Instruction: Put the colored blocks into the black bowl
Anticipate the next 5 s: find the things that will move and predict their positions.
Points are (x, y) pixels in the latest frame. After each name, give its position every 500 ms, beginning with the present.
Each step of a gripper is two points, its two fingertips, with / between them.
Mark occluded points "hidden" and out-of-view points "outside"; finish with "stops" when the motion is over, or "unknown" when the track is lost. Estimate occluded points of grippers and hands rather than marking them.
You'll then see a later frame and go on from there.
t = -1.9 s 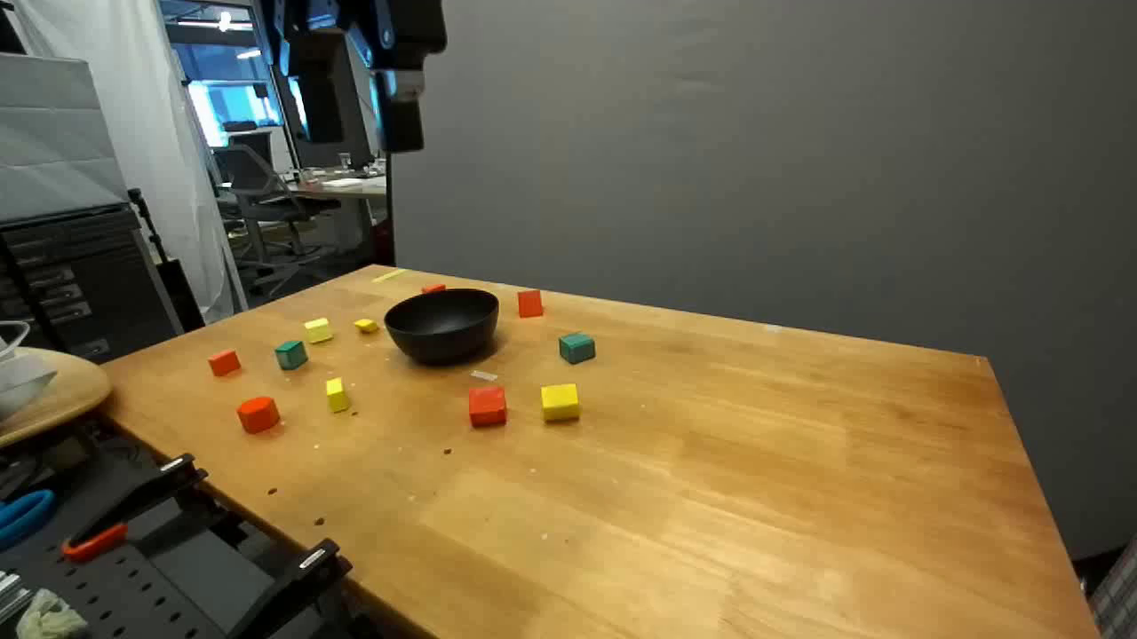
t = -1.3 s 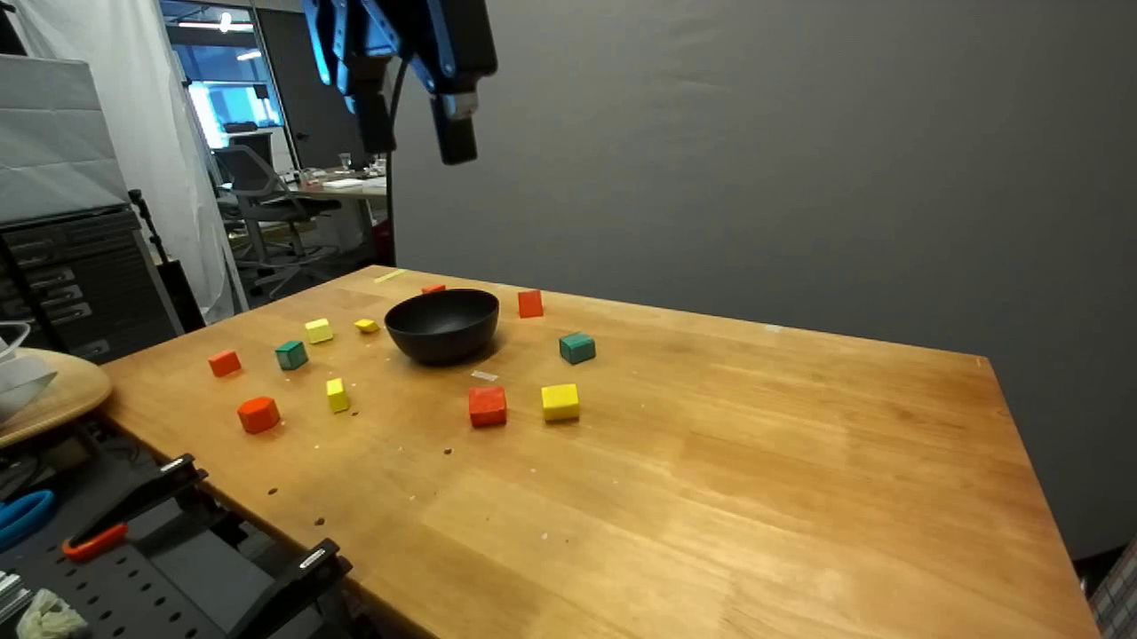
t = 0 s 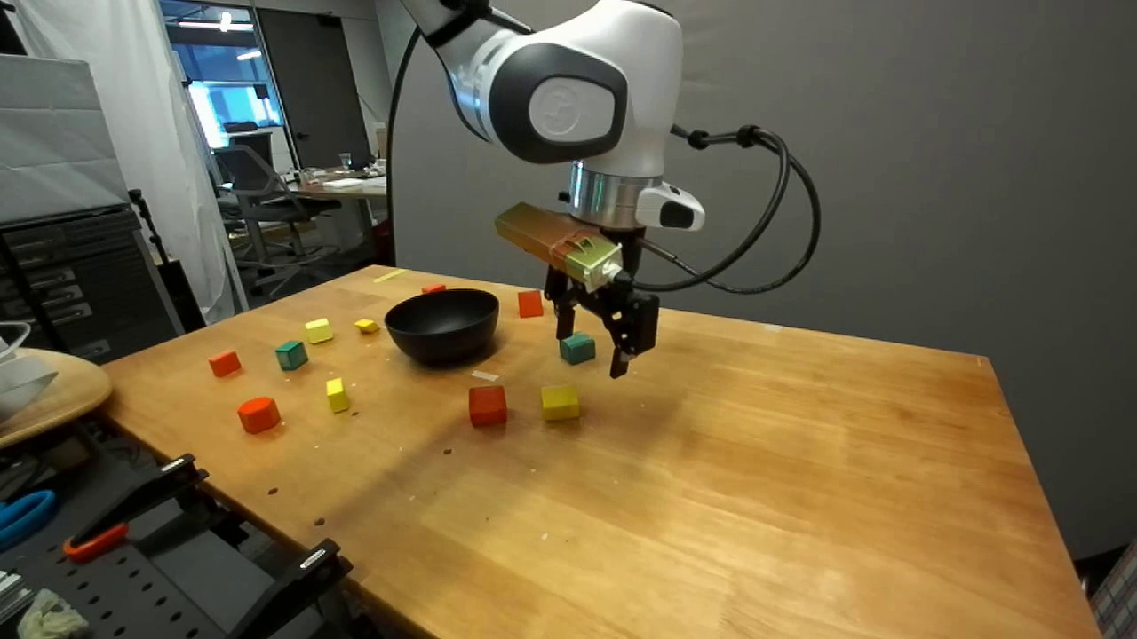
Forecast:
yellow cube: (560, 401) (560, 401) (560, 401) (548, 356) (528, 280) (463, 269) (437, 288) (445, 303) (453, 317) stops
gripper: (618, 376)/(566, 342) (607, 406)/(558, 370) (570, 431)/(534, 401) (569, 411)/(546, 394) (565, 303)/(538, 295) (457, 278)/(429, 276) (433, 312)/(405, 310) (452, 288)/(397, 286) (442, 251)/(382, 250) (422, 262)/(365, 260) (349, 284)/(295, 283)

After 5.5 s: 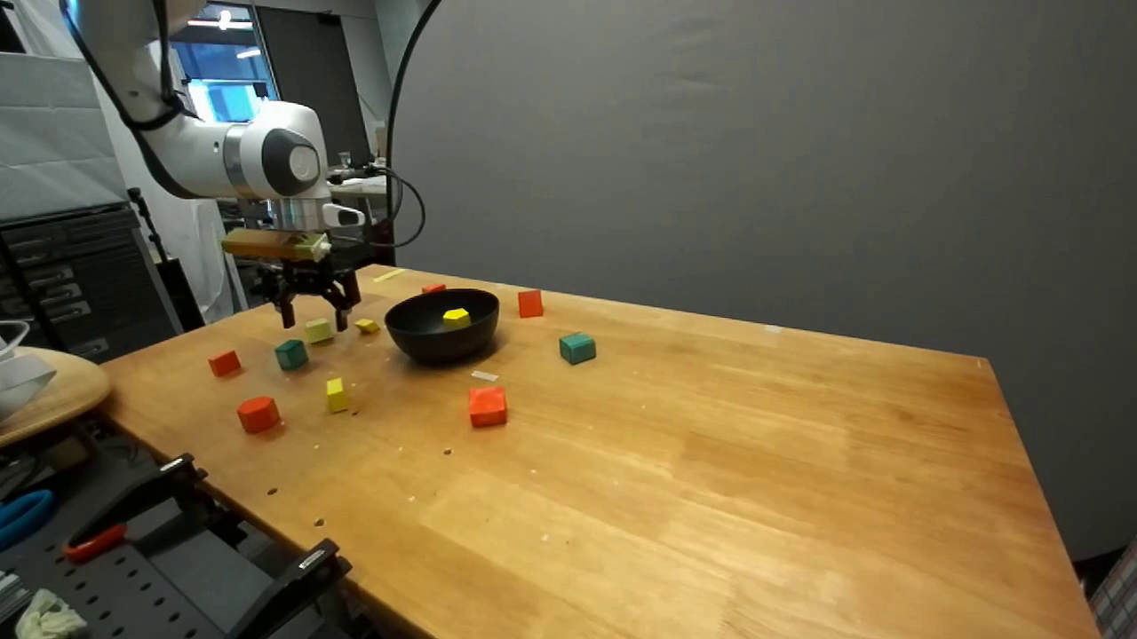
pale yellow block: (318, 330) (318, 330) (318, 330) (315, 332) (314, 332) (317, 325) (373, 302) (443, 277) (441, 288) (439, 327) (439, 335)
gripper: (342, 329)/(292, 327) (341, 334)/(316, 332) (341, 324)/(330, 324) (352, 329)/(315, 329) (347, 337)/(302, 337) (333, 339)/(311, 339) (367, 283)/(345, 285) (464, 276)/(442, 277) (459, 303)/(438, 302) (445, 285)/(401, 284) (434, 269)/(384, 271)

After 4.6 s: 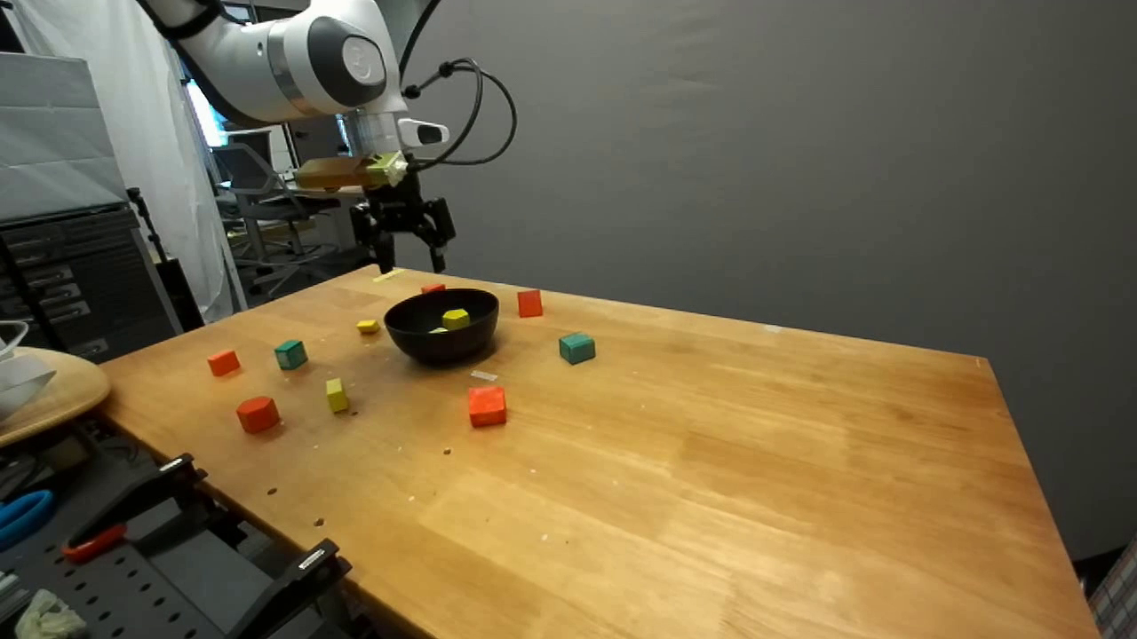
orange-red block: (433, 293) (433, 293) (433, 293) (433, 293) (433, 293) (433, 293) (433, 291) (430, 285) (430, 275) (444, 261) (453, 304)
gripper: (441, 273)/(392, 274) (429, 278)/(379, 279) (410, 267)/(365, 269) (442, 262)/(402, 264) (461, 286)/(430, 287) (445, 280)/(434, 280) (460, 290)/(442, 290) (449, 303)/(433, 301) (442, 281)/(431, 281) (462, 257)/(451, 256) (470, 312)/(456, 306)

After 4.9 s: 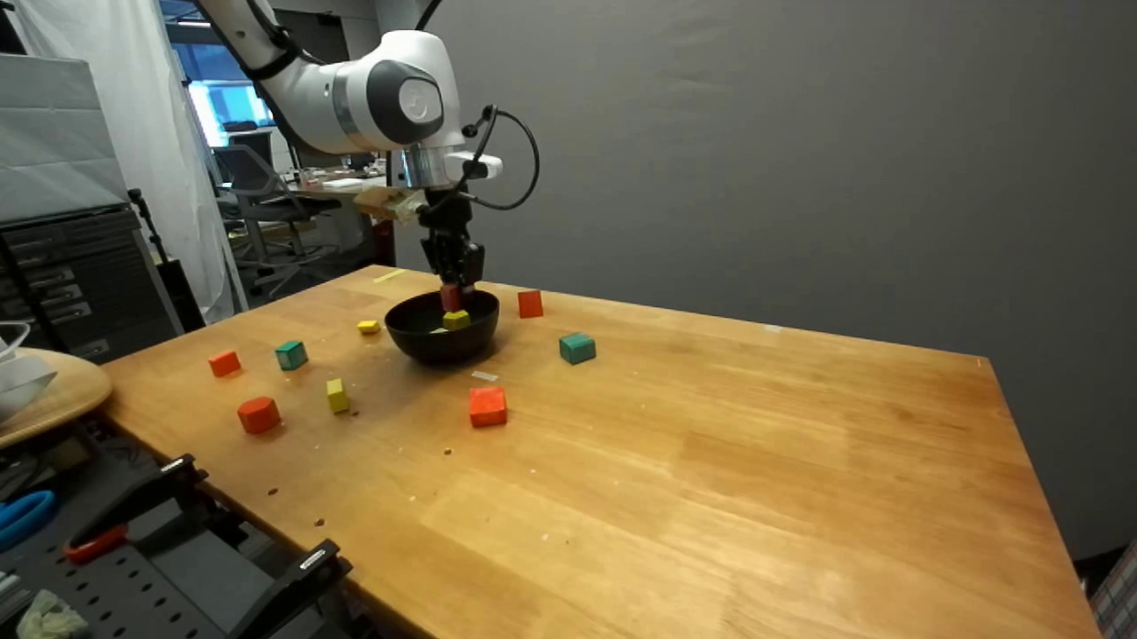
orange-red block: (451, 298) (461, 327) stops
red cube: (529, 304) (529, 304) (529, 304) (529, 304) (529, 304) (529, 304) (524, 304) (497, 262) (469, 285) (440, 314) (426, 327)
gripper: (469, 307)/(457, 303) (490, 284)/(459, 272) (517, 244)/(480, 239) (533, 275)/(498, 271) (541, 302)/(509, 297) (546, 309)/(517, 303) (541, 308)/(525, 303) (516, 266)/(499, 262) (465, 257)/(447, 256) (443, 276)/(416, 274) (435, 281)/(393, 285)

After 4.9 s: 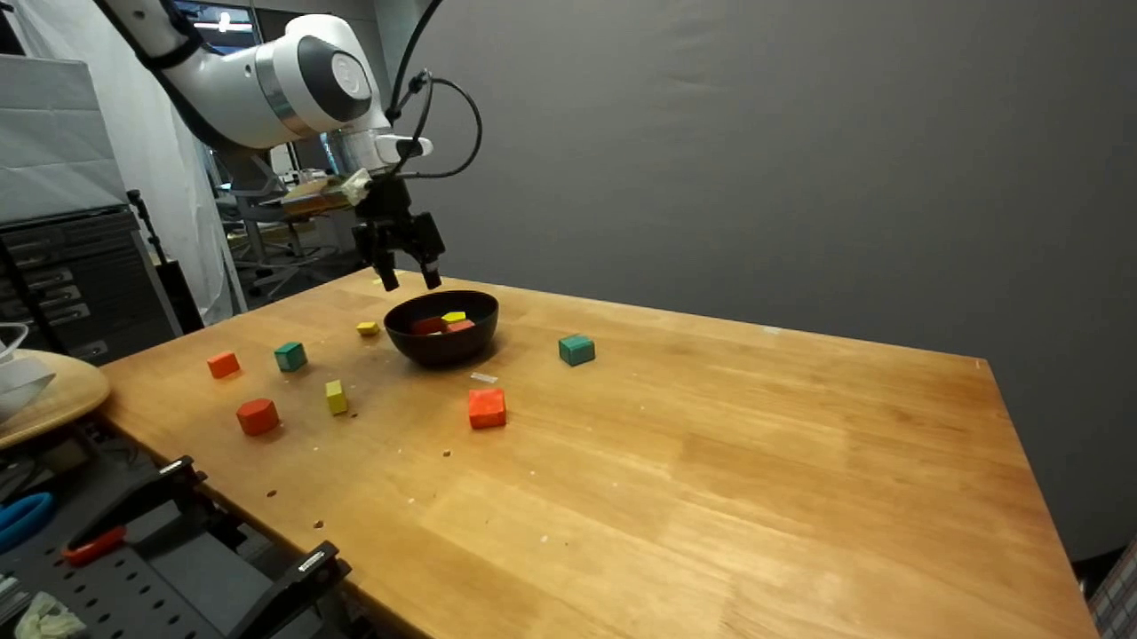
green block: (577, 348) (577, 348) (577, 348) (577, 348) (577, 348) (577, 348) (566, 334) (537, 298) (468, 252) (436, 300) hidden
gripper: (436, 285)/(396, 287) (431, 238)/(377, 245) (450, 251)/(399, 255) (535, 256)/(492, 246) (585, 296)/(551, 280) (598, 332)/(567, 316) (590, 358)/(574, 347) (561, 328)/(545, 322) (486, 243)/(465, 243) (453, 280)/(428, 279) (466, 282)/(425, 279)

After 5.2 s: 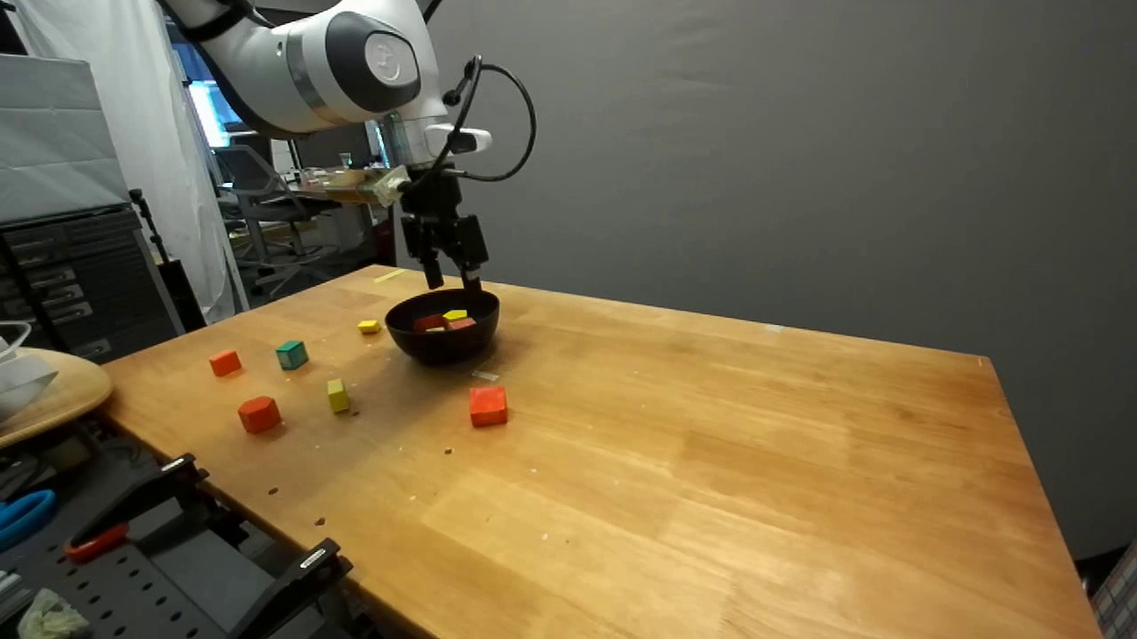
red cube: (487, 406) (487, 406) (487, 406) (488, 400) (483, 368) (453, 306) (442, 282) (457, 316) stops
gripper: (475, 295)/(438, 288) (482, 389)/(463, 361) (485, 426)/(478, 388) (487, 420)/(484, 401) (490, 376)/(481, 364) (467, 272)/(451, 269) (439, 288)/(413, 284) (432, 296)/(388, 290) (355, 326)/(311, 313) (325, 379)/(296, 352) (339, 403)/(319, 369)

